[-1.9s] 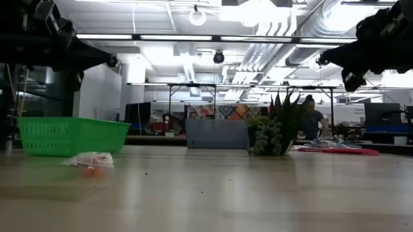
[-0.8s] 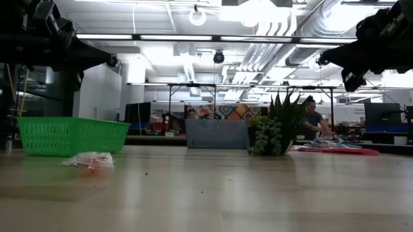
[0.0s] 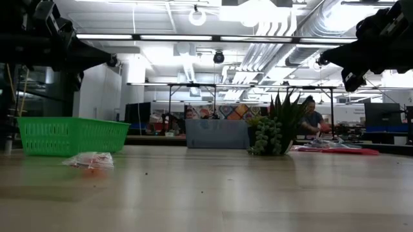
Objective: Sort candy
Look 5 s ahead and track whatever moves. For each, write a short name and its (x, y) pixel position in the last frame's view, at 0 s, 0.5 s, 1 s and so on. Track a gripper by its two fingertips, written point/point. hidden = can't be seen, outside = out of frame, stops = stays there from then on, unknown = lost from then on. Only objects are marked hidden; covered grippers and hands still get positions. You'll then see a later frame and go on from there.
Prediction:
long red candy packet: (350, 151) (350, 151) (350, 151) (350, 151) (350, 151) (350, 151) (354, 151) (339, 138) (290, 106) (243, 84) (221, 106)
robot's right gripper: (321, 59)/(321, 59) (321, 59)/(321, 59) (321, 59)/(321, 59) (326, 14)/(326, 14) (322, 88)/(332, 91) (342, 130)/(352, 128) (343, 149)/(351, 146) (353, 144)/(354, 144) (319, 87)/(319, 87) (232, 75)/(232, 75) (222, 103)/(222, 103)

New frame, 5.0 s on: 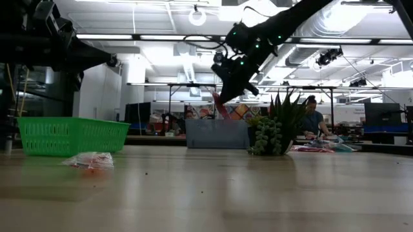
long red candy packet: (221, 106) (218, 142) stops
clear bag of orange candy: (90, 160) (90, 160) (90, 160) (90, 160) (90, 160) (90, 160) (90, 160) (94, 161) (144, 120) (267, 66) (361, 56)
robot's left gripper: (111, 58)/(111, 58) (111, 58)/(111, 58) (111, 58)/(111, 58) (112, 47)/(112, 47) stops
robot's right gripper: (222, 103)/(222, 103) (225, 90)/(234, 93) (220, 60)/(224, 76) (214, 33)/(219, 56) (177, 25)/(191, 49) (97, 37)/(129, 66) (101, 123)/(138, 134) (82, 141)/(123, 153) (146, 131)/(149, 131) (276, 52)/(276, 52) (369, 58)/(369, 58)

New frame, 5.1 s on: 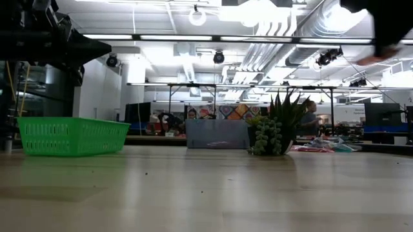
robot's left gripper: (112, 50)/(112, 50) (112, 50)/(112, 50) (112, 50)/(112, 50) (112, 50)/(112, 50) (112, 50)/(112, 50) (112, 50)/(112, 50) (109, 25)/(109, 25) outside (6, 22)/outside outside outside
robot's right gripper: (388, 59)/(388, 59) outside outside outside (396, 42)/(392, 70) (298, 65)/(293, 80) (278, 30)/(286, 51) (275, 27)/(284, 48) (310, 28)/(308, 47) (311, 30)/(307, 47) (308, 32)/(306, 49)

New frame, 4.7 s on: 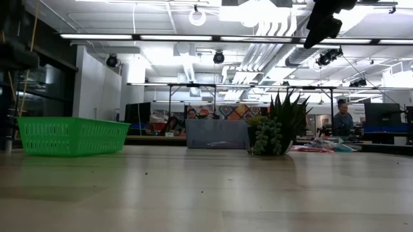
pinkish red candy packet: hidden hidden hidden (106, 15) (176, 66) (217, 95) (212, 125) (210, 136) (212, 139) stops
robot's left gripper: outside outside outside outside (200, 60)/(200, 60) (221, 86)/(221, 86) (215, 121)/(215, 121) (209, 132)/(209, 132) (208, 131)/(211, 132) (214, 89)/(220, 88) (210, 29)/(216, 16)
robot's right gripper: (309, 31)/(307, 48) (306, 33)/(306, 49) (303, 33)/(304, 49) (299, 33)/(301, 48) (272, 23)/(280, 37) (272, 23)/(280, 37) (270, 22)/(280, 38) (270, 23)/(280, 38) (270, 23)/(280, 38) (269, 25)/(280, 38) (270, 26)/(280, 38)

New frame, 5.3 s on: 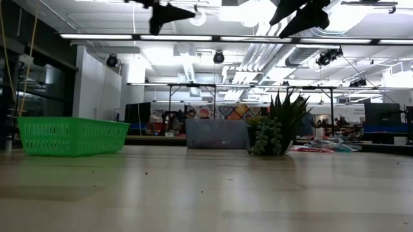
red candy packet: (312, 150) (312, 150) (312, 150) (312, 150) (313, 150) (314, 149) (301, 130) (268, 85) (236, 40) (212, 83) (217, 123)
robot's left gripper: (194, 15)/outside (179, 0)/outside outside outside stops
robot's right gripper: (271, 26)/(280, 38) (268, 33)/(282, 45) (293, 89)/(310, 92) (298, 123)/(309, 124) (302, 144)/(313, 142) (309, 151)/(320, 150) (317, 140)/(317, 140) (256, 52)/(256, 52) (232, 46)/(232, 46) (213, 89)/(213, 89) (214, 127)/(214, 127)

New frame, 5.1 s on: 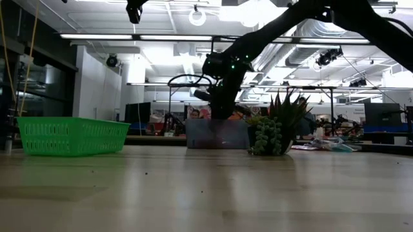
robot's left gripper: outside outside outside outside outside outside outside outside (25, 35)/outside outside outside
robot's right gripper: (213, 127)/(213, 128) (211, 126)/(220, 129) (200, 89)/(212, 95) (214, 70)/(222, 76) (254, 42)/(262, 58) outside/(246, 5) outside/(244, 3) outside/(244, 3) outside/(245, 14) (247, 6)/(248, 25) (247, 8)/(249, 27)

